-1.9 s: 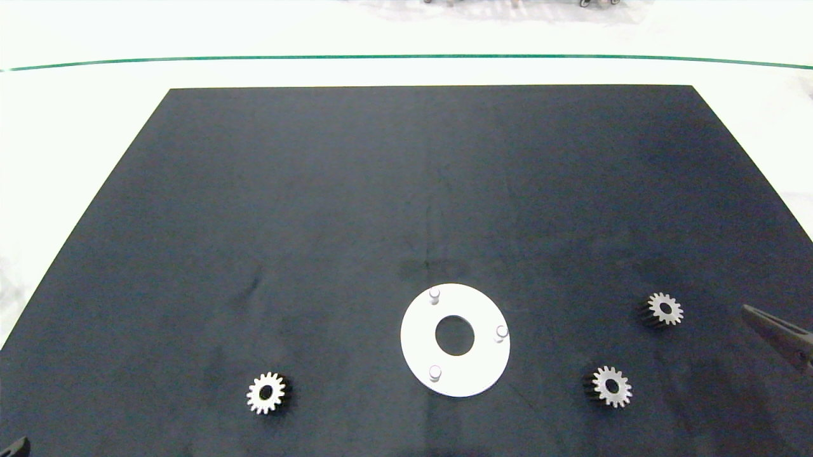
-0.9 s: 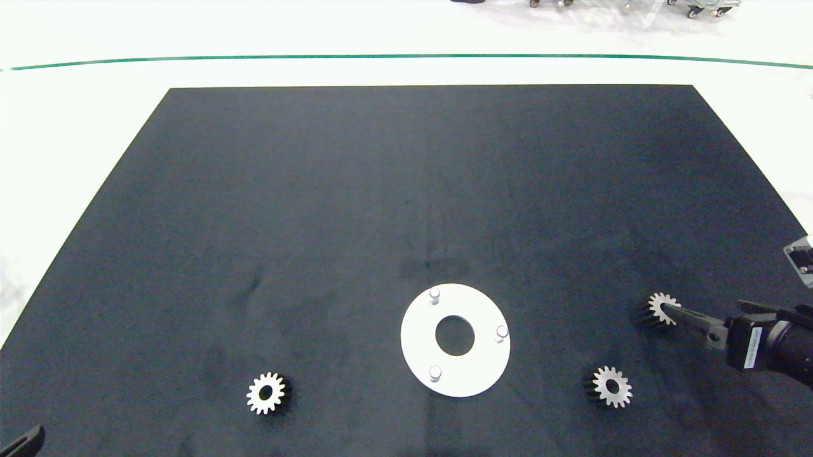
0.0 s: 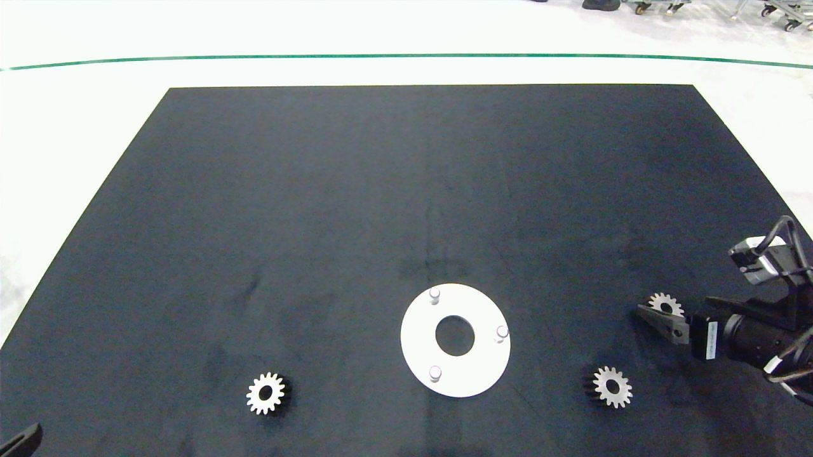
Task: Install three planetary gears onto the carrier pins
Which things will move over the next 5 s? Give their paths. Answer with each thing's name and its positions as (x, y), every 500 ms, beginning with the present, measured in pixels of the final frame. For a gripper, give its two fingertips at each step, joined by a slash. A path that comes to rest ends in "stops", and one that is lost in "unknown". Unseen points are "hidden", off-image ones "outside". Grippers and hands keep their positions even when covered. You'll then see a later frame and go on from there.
small metal gear: (662, 310) (662, 310) (663, 310) (665, 310) (667, 309) (662, 305) (645, 293) (627, 282) (595, 264) (547, 265) (524, 280)
robot's left gripper: outside/(29, 441) outside/(28, 445) outside/(25, 447) outside/(23, 448) outside/(20, 453) outside/(21, 454) outside outside outside outside outside
robot's right gripper: (645, 305)/(711, 298) (646, 306)/(700, 297) (649, 306)/(693, 299) (651, 307)/(685, 301) (655, 308)/(677, 304) (659, 308)/(672, 305) (651, 297)/(661, 294) (620, 280)/(630, 275) (592, 270)/(602, 265) (537, 260)/(546, 253) (516, 281)/(525, 273)

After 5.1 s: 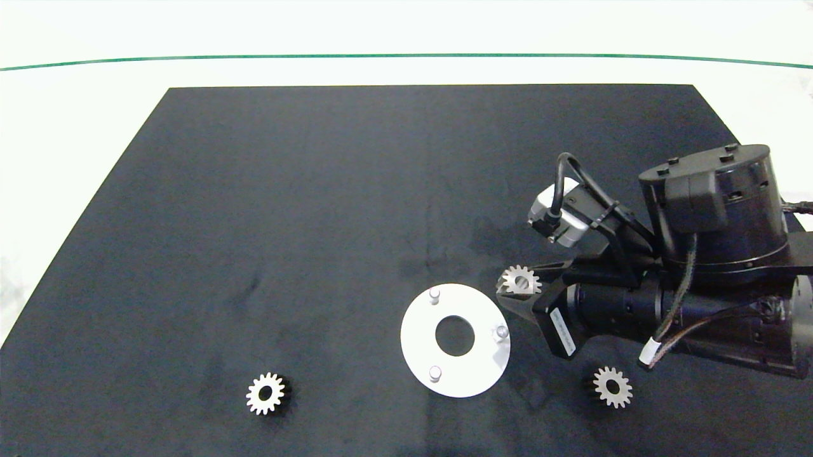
small metal gear: (520, 284) (494, 282) (469, 281) (450, 280) (443, 282) (437, 285) (440, 288) stops
robot's left gripper: outside outside outside outside outside outside outside outside outside outside (76, 415)/outside
robot's right gripper: (512, 284)/(521, 276) (489, 284)/(498, 276) (457, 285)/(466, 276) (443, 284)/(452, 275) (437, 284)/(446, 276) (432, 288)/(440, 279) (435, 289)/(443, 280) (416, 308)/(466, 259) (432, 307)/(487, 259) (514, 284)/(580, 235) (611, 258)/(687, 218)

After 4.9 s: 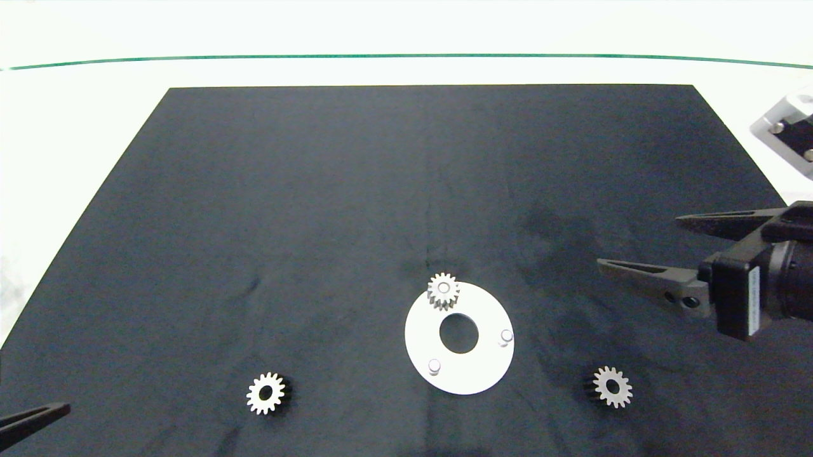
small metal gear: (268, 394) (268, 394) (268, 394) (268, 394) (268, 394) (268, 394) (268, 394) (268, 394) (273, 399) (277, 403) (283, 405)
robot's left gripper: (56, 422)/outside (144, 419)/outside (193, 389)/outside (225, 389)/outside (242, 380)/(292, 447) (251, 377)/(301, 441) (258, 377)/(301, 432) (262, 384)/(296, 428) (270, 394)/(296, 430) (277, 397)/(296, 422) (280, 404)/(292, 419)
robot's right gripper: (602, 260)/(677, 219) (638, 247)/(717, 210) (670, 242)/(750, 204) (681, 239)/(760, 201) (691, 235)/(771, 198) stops

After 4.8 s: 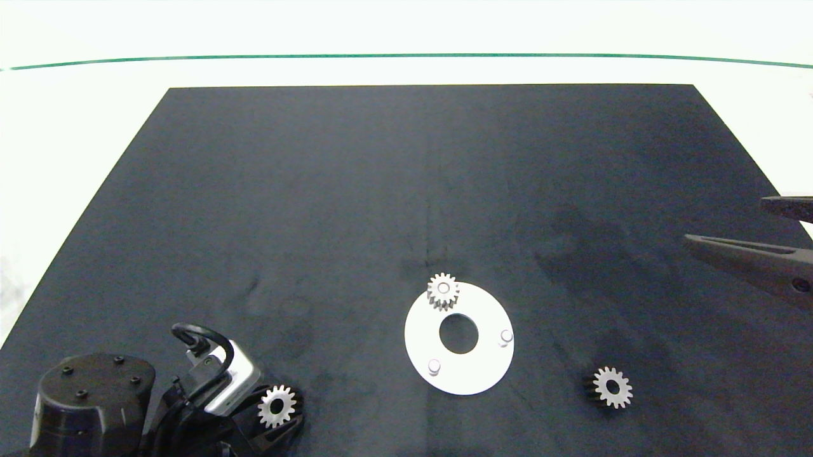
small metal gear: (280, 406) (287, 402) (300, 398) (311, 391) (332, 387) (361, 380) (393, 373) (414, 368) hidden hidden hidden
robot's left gripper: (279, 402)/(293, 421) (283, 403)/(293, 417) (306, 395)/(316, 413) (312, 378)/(321, 396) (332, 376)/(341, 396) (362, 364)/(371, 385) (403, 363)/(414, 383) (429, 361)/(440, 381) (441, 361)/(452, 380) (439, 361)/(450, 380) (434, 360)/(445, 378)
robot's right gripper: (691, 236)/(770, 200) (691, 236)/(770, 199) (715, 230)/(793, 194) (728, 227)/(805, 191) (741, 228)/outside (755, 240)/outside (779, 242)/outside (800, 239)/outside (803, 239)/outside (805, 239)/outside (811, 241)/outside

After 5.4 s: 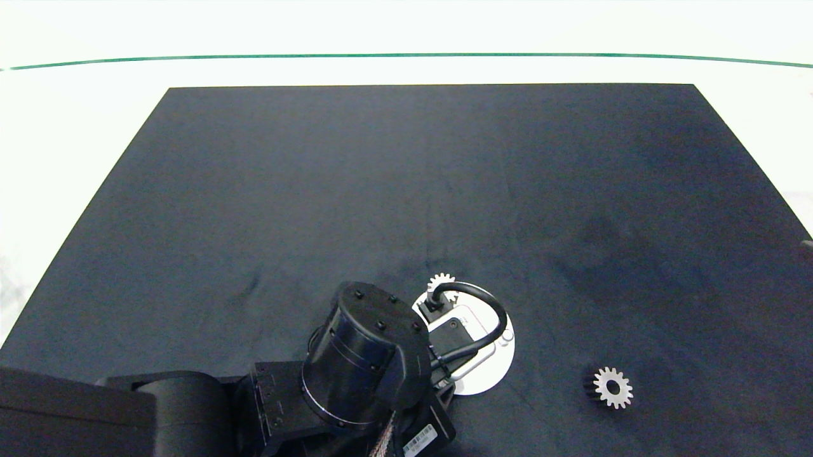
robot's left gripper: (436, 361)/(446, 380) (417, 331)/(466, 413) (354, 289)/(410, 359) (186, 239)/(264, 302) (15, 230)/(125, 290) outside/(87, 288) outside/(77, 289) outside/(78, 293) outside/(78, 298) outside/(78, 302) outside/(78, 308)
robot's right gripper: outside (792, 268)/outside (787, 328)/outside (726, 395)/(795, 339) (633, 396)/(699, 346) (592, 409)/(653, 358) (585, 402)/(647, 356) (582, 403)/(644, 359) (585, 401)/(639, 362) (589, 397)/(635, 365) (593, 395)/(628, 371)

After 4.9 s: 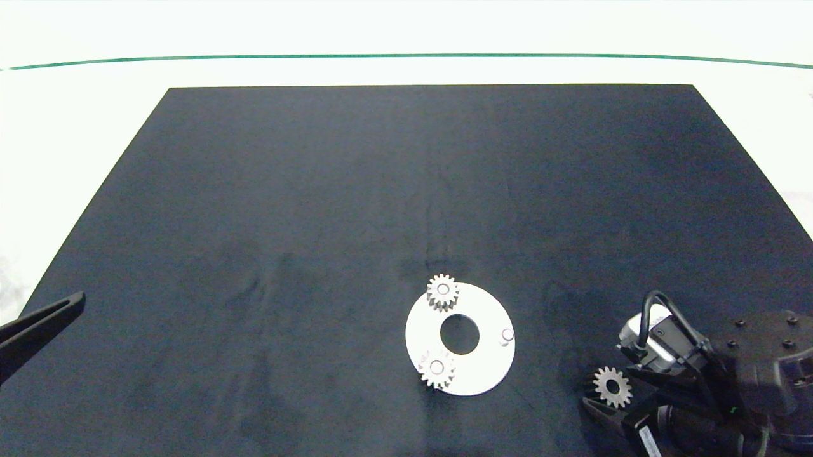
small metal gear: (610, 387) (610, 387) (610, 387) (613, 385) (614, 363) (586, 343) (540, 330) (522, 332) (507, 334) stops
robot's left gripper: outside/(79, 305) outside/(76, 311) outside/(76, 316) outside/(75, 317) outside/(79, 326) outside/(83, 343) outside/(79, 342) outside/(78, 341) outside/(73, 343) outside/(68, 339) outside/(34, 327)
robot's right gripper: (592, 396)/(631, 369) (589, 386)/(617, 367) (594, 386)/(613, 373) (599, 384)/(611, 376) (604, 360)/(617, 352) (569, 325)/(582, 317) (530, 328)/(542, 320) (503, 332)/(514, 323) (487, 346)/(521, 320) (483, 348)/(544, 304) (578, 336)/(648, 288)

